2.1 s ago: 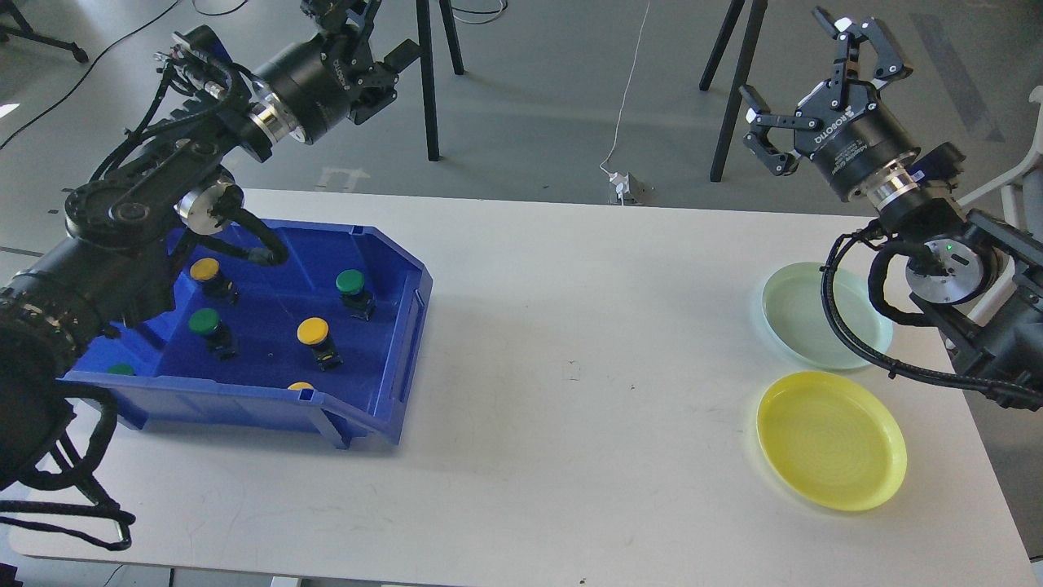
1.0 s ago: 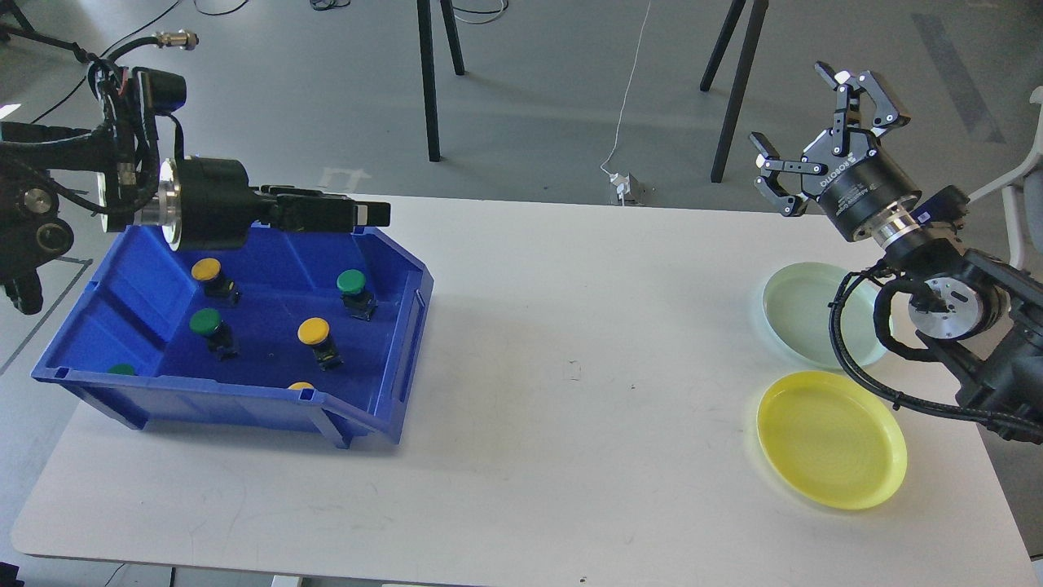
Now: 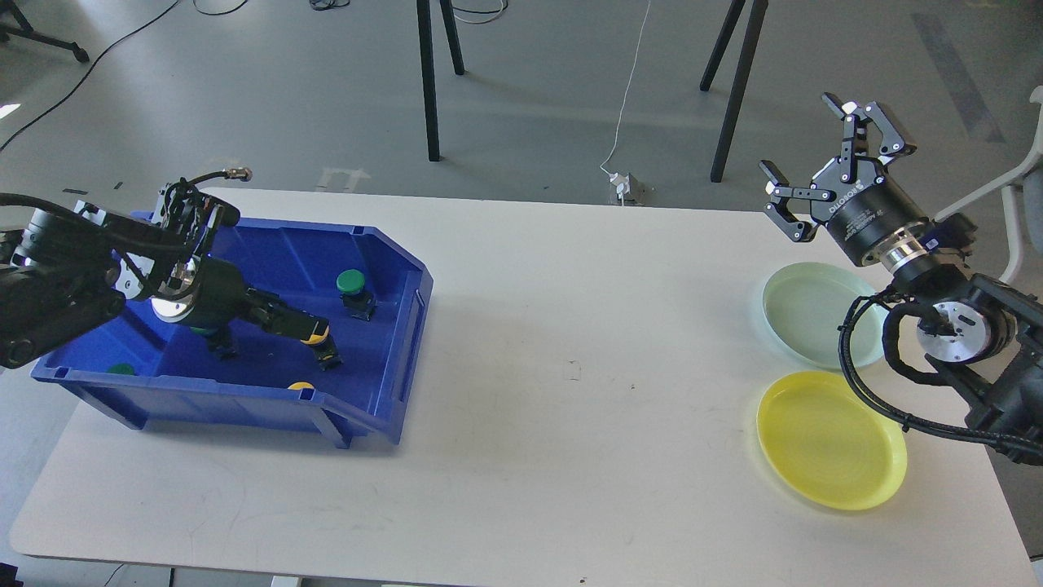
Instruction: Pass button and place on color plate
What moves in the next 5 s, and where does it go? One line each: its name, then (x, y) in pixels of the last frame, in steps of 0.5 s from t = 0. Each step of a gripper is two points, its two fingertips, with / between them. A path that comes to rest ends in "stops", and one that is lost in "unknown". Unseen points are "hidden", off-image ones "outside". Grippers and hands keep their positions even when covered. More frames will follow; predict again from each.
yellow push button: (319, 342) (319, 342) (319, 342) (319, 342) (319, 342) (319, 342) (319, 342) (310, 334) (400, 283) (502, 230) (545, 210)
robot's left gripper: (316, 325)/(267, 304) (330, 328)/(283, 307) (340, 344)/(293, 323) (338, 339)/(291, 319) (331, 337)/(284, 317) (332, 337)/(285, 318) (328, 340)/(304, 330) (306, 323)/(304, 323) (341, 198)/(339, 198) (533, 198)/(532, 200) (534, 197)/(533, 199)
robot's right gripper: (825, 97)/(767, 158) (828, 112)/(771, 172) (831, 119)/(774, 179) (830, 122)/(773, 181) (831, 135)/(775, 193) (830, 143)/(775, 201) (833, 150)/(778, 206) (852, 142)/(792, 198) (894, 76)/(814, 130) (699, 167)/(654, 234) (606, 183)/(564, 253)

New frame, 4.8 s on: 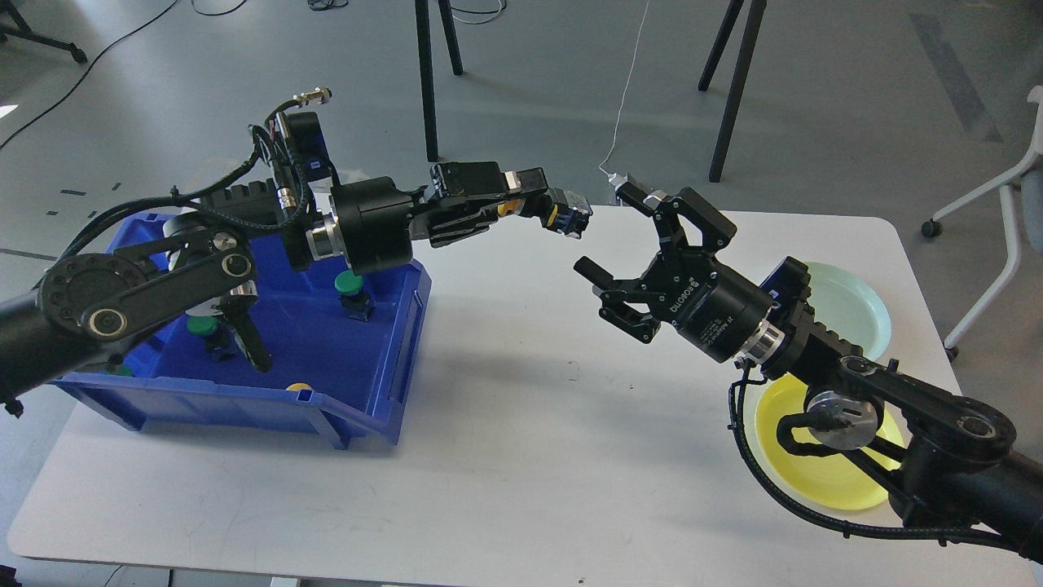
yellow push button: (544, 209) (546, 211) (562, 210) (602, 204) (737, 253) (767, 341) (796, 428) (793, 437) stops
robot's left gripper: (534, 197)/(533, 198) (535, 199)/(533, 201) (535, 197)/(533, 200) (533, 173)/(514, 214) (530, 169)/(512, 212) (530, 168)/(512, 210) (356, 190)/(321, 204) (235, 287)/(178, 271) (224, 311)/(166, 298) (227, 319)/(169, 308) (218, 334)/(180, 327)
robot's right gripper: (615, 188)/(573, 257) (568, 187)/(543, 229) (558, 199)/(557, 200) (567, 197)/(567, 197) (804, 260)/(803, 261) (920, 413)/(909, 428) (897, 406)/(857, 456) (953, 116)/(850, 176) (962, 34)/(854, 105) (955, 56)/(852, 125) (954, 61)/(851, 129)

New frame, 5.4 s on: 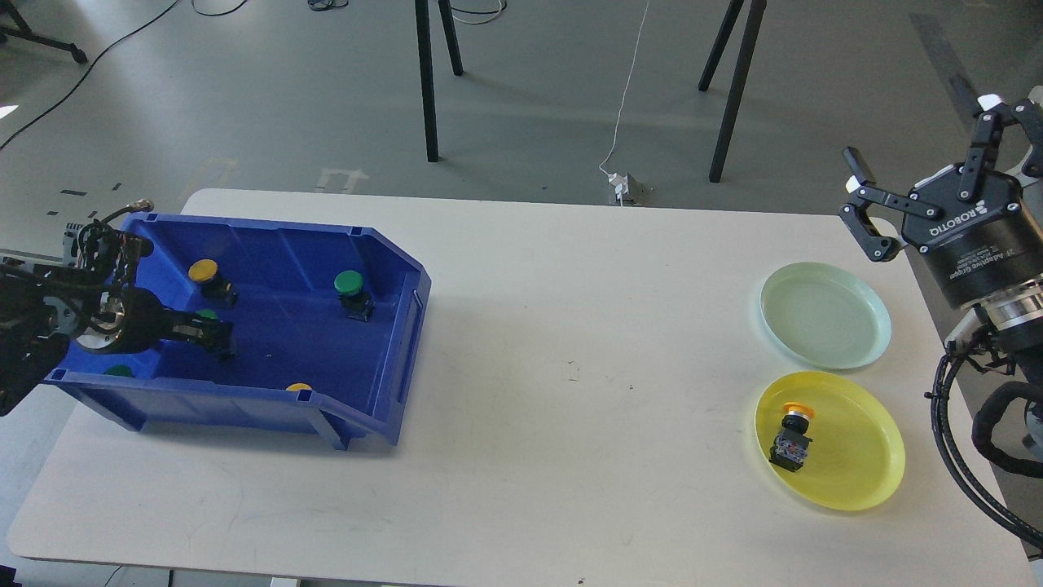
green push button: (212, 334) (231, 292) (418, 194) (501, 180) (507, 186) (504, 185) (504, 184) (513, 183) (733, 228) (875, 309) (877, 330)
robot's left gripper: (205, 329)/(202, 328) (210, 296)/(207, 296) (396, 158)/(395, 159) (490, 181)/(489, 182) (489, 183)/(488, 185) (486, 181)/(484, 183) (485, 181)/(484, 183) (487, 162)/(473, 196) (478, 140)/(468, 186) stops
robot's right gripper: (954, 77)/(852, 143) (953, 81)/(852, 146) (835, 121)/(762, 188) (611, 135)/(561, 205) (575, 144)/(529, 213) (579, 146)/(533, 214) (512, 177)/(505, 189) (518, 186)/(518, 187) (730, 196)/(729, 197) (930, 324)/(927, 328) (901, 307)/(873, 335)

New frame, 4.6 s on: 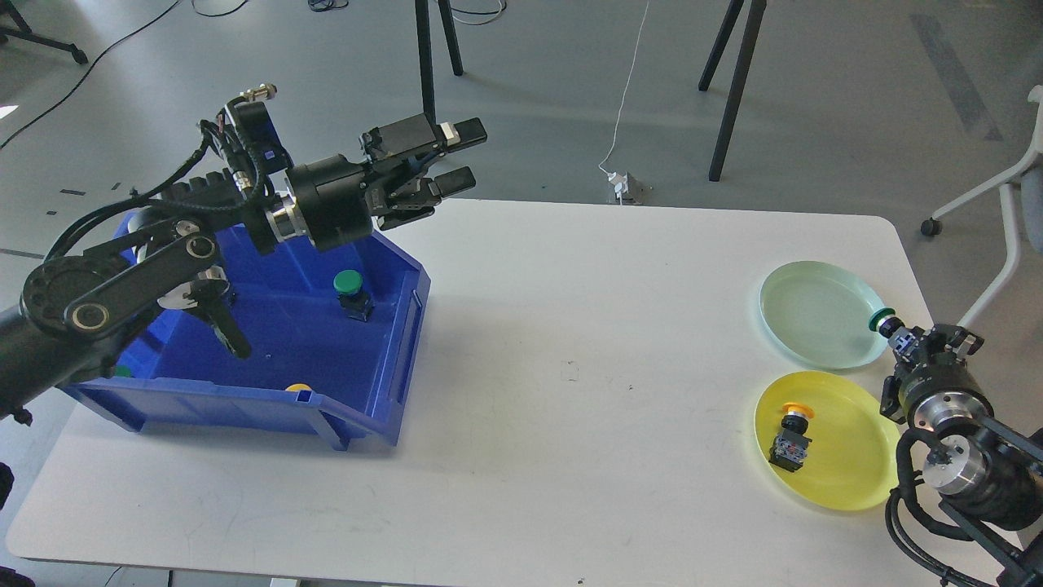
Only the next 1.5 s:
green push button: (898, 334) (869, 328) (849, 331) (849, 331)
robot's left gripper: (478, 140)/(469, 186) (478, 140)/(469, 186) (418, 88)/(426, 150) outside/(283, 66)
robot's right gripper: (915, 329)/(903, 341) (900, 301)/(868, 334) (842, 161)/(789, 218) outside/(775, 55)

